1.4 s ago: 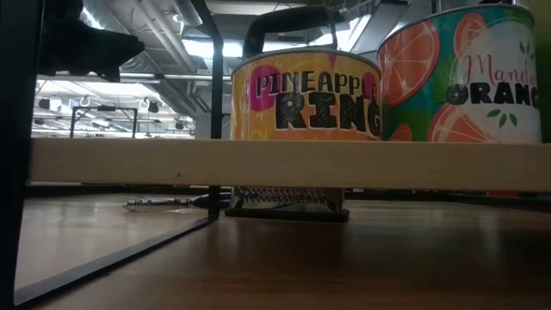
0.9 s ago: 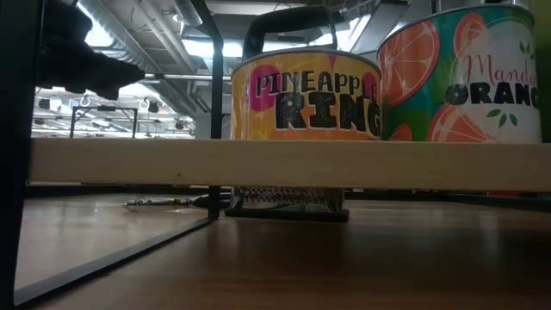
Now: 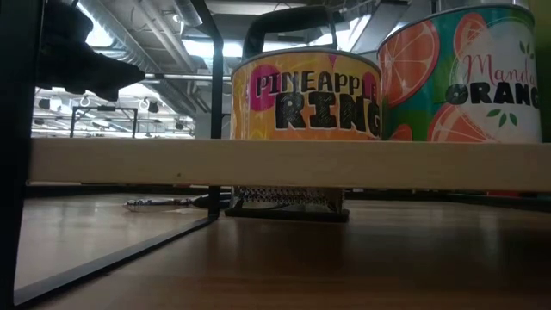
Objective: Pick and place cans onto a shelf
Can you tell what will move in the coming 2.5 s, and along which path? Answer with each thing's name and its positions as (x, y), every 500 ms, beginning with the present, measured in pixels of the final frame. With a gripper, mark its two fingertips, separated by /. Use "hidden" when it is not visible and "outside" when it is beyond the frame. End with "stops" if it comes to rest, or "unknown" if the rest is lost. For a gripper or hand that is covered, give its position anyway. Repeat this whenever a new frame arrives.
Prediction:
robot's right gripper: (450, 37)/(442, 42) (424, 70)/(420, 74) stops

